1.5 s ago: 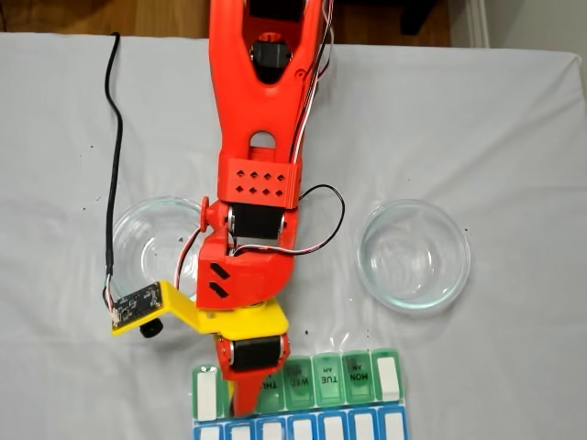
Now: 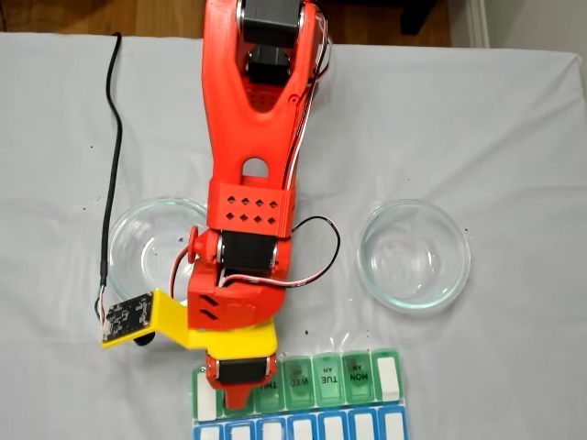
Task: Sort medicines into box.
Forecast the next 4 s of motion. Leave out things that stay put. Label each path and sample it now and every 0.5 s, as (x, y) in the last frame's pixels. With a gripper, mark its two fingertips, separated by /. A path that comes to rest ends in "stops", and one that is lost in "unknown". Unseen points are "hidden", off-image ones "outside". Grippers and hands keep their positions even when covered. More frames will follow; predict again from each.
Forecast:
gripper: (239, 362)/(239, 362) (243, 329)/(243, 329) (238, 311)/(238, 311) (266, 251)/(266, 251) (278, 200)/(278, 200) (286, 190)/(286, 191) (285, 172)/(282, 176) stops

